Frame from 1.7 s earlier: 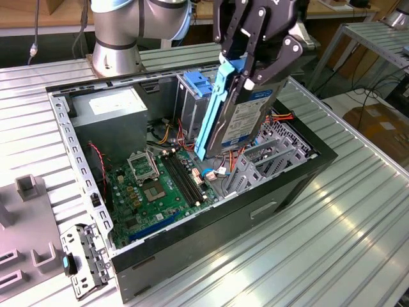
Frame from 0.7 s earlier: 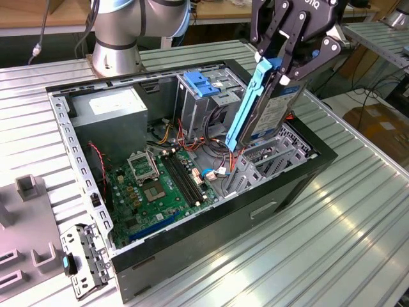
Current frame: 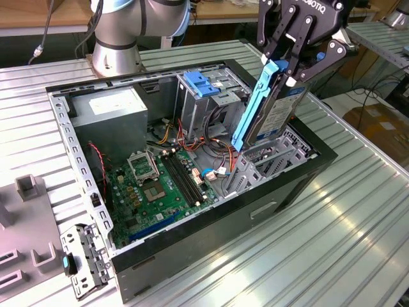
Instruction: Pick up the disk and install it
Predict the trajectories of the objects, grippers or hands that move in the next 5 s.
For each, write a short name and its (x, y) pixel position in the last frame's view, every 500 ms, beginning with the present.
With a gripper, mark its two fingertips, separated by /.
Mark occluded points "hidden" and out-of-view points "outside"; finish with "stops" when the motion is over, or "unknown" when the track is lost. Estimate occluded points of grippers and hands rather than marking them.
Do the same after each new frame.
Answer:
hard disk in blue caddy: (273, 105) (276, 105) (279, 105) (279, 105) (280, 106) (281, 107) (282, 109) (282, 110) (282, 113) (282, 115) (281, 118)
gripper: (267, 84)/(280, 96) (272, 85)/(284, 96) (274, 85)/(287, 96) (274, 85)/(287, 96) (274, 85)/(287, 96) (274, 86)/(287, 98) (275, 88)/(288, 100) (278, 90)/(290, 101) (278, 93)/(290, 105) (277, 97)/(289, 108) (277, 100)/(289, 111)

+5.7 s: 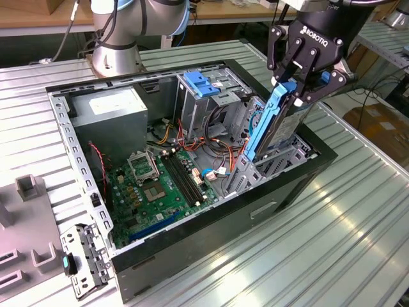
hard disk in blue caddy: (281, 120) (281, 120) (281, 121) (280, 122) (278, 125) (277, 127) (276, 129) (275, 130) (275, 130) (275, 131) (273, 135)
gripper: (277, 101)/(289, 112) (277, 102)/(289, 113) (276, 102)/(288, 113) (276, 103)/(288, 114) (274, 106)/(286, 117) (272, 110)/(284, 121) (271, 113)/(282, 124) (271, 113)/(282, 124) (271, 113)/(282, 124) (270, 114)/(282, 124) (269, 116)/(280, 127)

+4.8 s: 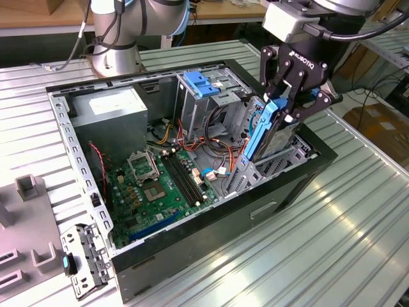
hard disk in blue caddy: (274, 132) (270, 140) (266, 147) (262, 155) (258, 162) stops
gripper: (270, 116)/(281, 126) (269, 116)/(280, 127) (266, 116)/(282, 132) (268, 130)/(271, 133) (269, 136)/(269, 137) (269, 137)/(269, 137) (269, 137)/(269, 137) (269, 136)/(270, 137) (272, 135)/(272, 135) (280, 131)/(280, 132) (282, 130)/(282, 130)

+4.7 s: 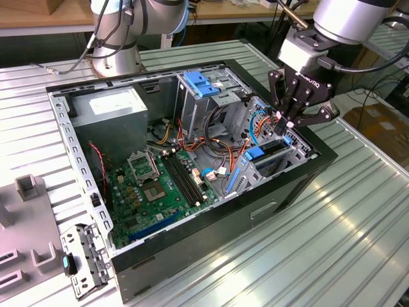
gripper: (281, 131)/(282, 131) (283, 129)/(283, 129) (284, 127)/(284, 127) (285, 125)/(285, 126) (287, 124)/(287, 124) (291, 120)/(291, 121) (295, 117)/(295, 117) (300, 113)/(300, 113) stops

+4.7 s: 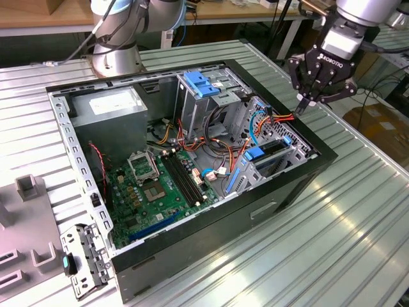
gripper: (301, 110)/(301, 110) (300, 111)/(300, 111) (300, 111)/(300, 112) (300, 111)/(300, 112) (299, 111)/(299, 111) (297, 109)/(298, 110) (297, 109)/(297, 109) (295, 108)/(299, 110) (295, 108)/(299, 110) (292, 108)/(302, 111) (291, 110)/(301, 112)

